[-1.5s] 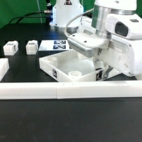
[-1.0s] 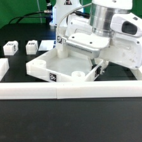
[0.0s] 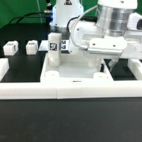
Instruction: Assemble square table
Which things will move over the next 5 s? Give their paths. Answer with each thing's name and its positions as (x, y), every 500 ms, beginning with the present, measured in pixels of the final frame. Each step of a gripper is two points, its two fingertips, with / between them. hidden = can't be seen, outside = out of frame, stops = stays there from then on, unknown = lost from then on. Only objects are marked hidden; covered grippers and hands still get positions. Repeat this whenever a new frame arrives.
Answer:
white square tabletop: (76, 69) (87, 70) (98, 70) (100, 71) (99, 71) (99, 71) (97, 70) stops
gripper: (106, 72)/(104, 72) (113, 72)/(111, 73) (130, 70)/(127, 70) (129, 71)/(123, 71) (128, 73)/(105, 71) (128, 74)/(103, 71) (118, 44)/(91, 37) (61, 30)/(37, 20) (37, 39)/(21, 28) (31, 38)/(22, 26) (11, 35)/(18, 24)

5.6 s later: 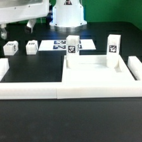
white table leg: (32, 47) (32, 47) (32, 47) (32, 47) (32, 47) (33, 47) (33, 47) (36, 47) (39, 47) (40, 47) (38, 40)
gripper: (7, 38)/(25, 33) (6, 42)/(30, 41) (14, 44)/(36, 42) (21, 45)/(41, 42) (21, 46)/(41, 44) (27, 50)/(46, 48) (26, 50)/(44, 47) (31, 50)/(44, 47) (34, 49)/(42, 48) (35, 49)/(42, 47) (35, 49)/(42, 47)

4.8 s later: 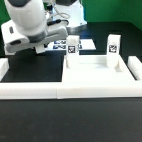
white table leg: (39, 46) (36, 30) (34, 25) (36, 13) (39, 7) (75, 13) (111, 19) (116, 29) (120, 40) (122, 48) (124, 55)
gripper: (35, 50)/(43, 48) (33, 42)/(41, 40) (28, 29)/(37, 27) (30, 13)/(41, 11) (28, 6)/(40, 5) (64, 14)/(77, 14) (106, 21)/(119, 18) (108, 27)/(121, 25) (113, 40)/(126, 39) (117, 51)/(129, 50) (118, 55)/(130, 54)

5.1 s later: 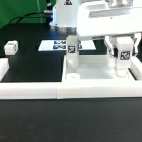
white square tabletop: (96, 70) (95, 70) (100, 70) (104, 69) (104, 69) (104, 69) (104, 69) (104, 69) (104, 69) (105, 70) (107, 70)
white table leg: (124, 56) (123, 60) (128, 60) (132, 59) (131, 59) (131, 59) (131, 59) (131, 59) (131, 59) (130, 59) (132, 60)
gripper: (118, 56)/(130, 55) (117, 61)/(130, 60) (126, 60)/(139, 59) (125, 62)/(141, 60) (119, 62)/outside (123, 50)/outside (117, 55)/outside (116, 58)/outside (122, 59)/(140, 57) (127, 57)/(139, 59) (130, 57)/(136, 60)

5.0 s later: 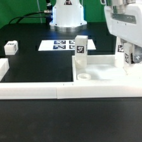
white table leg: (132, 60) (136, 60) (136, 60) (136, 60) (134, 60) (134, 60) (136, 61) (136, 61) (136, 61) (133, 61) (133, 61)
gripper: (130, 57)/(136, 60) (133, 55)/outside (127, 56)/outside (126, 58)/outside (130, 58)/outside (137, 57)/outside (137, 56)/outside (129, 55)/outside (122, 59)/outside (128, 59)/(141, 60) (135, 58)/(140, 62)

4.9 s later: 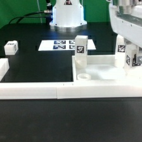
white square tabletop: (107, 70) (107, 70) (104, 70) (101, 70) (101, 70) (107, 70) stops
white table leg: (133, 61) (131, 61) (129, 61) (126, 61) (131, 61) (134, 60) (132, 61) stops
gripper: (132, 58)/(139, 61) (138, 58)/outside (130, 57)/outside (119, 61)/outside (123, 61)/outside (128, 62)/(141, 61) (126, 63)/(139, 63) (131, 61)/(137, 64) (128, 60)/(141, 65) (121, 63)/outside (123, 63)/(141, 62)

